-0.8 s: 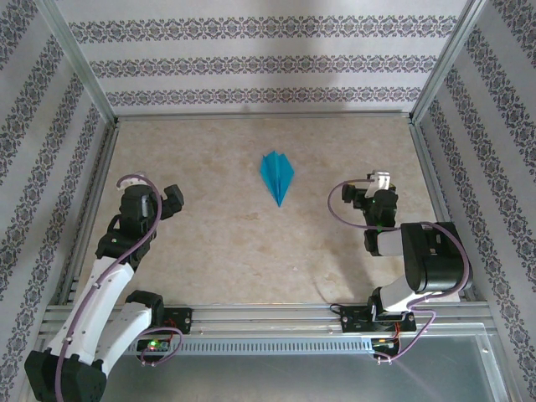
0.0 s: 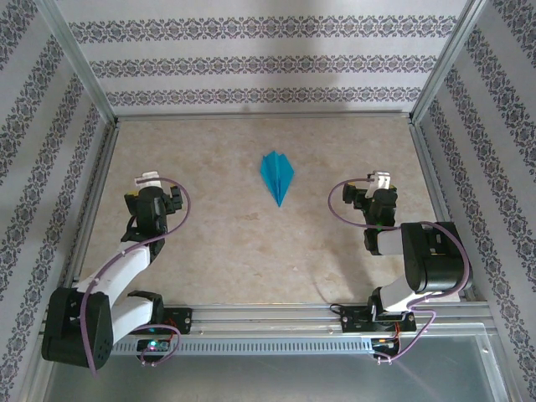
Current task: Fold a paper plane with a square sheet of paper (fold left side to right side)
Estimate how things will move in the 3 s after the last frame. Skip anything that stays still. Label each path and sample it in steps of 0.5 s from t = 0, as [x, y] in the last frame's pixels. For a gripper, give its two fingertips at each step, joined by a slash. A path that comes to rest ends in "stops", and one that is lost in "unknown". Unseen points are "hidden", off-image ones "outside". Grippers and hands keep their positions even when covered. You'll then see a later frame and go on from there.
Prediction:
robot's left gripper: [138, 192]/[170, 187] [148, 192]/[178, 189] [155, 197]/[184, 196] [154, 193]/[184, 192] [153, 183]/[182, 182] stops

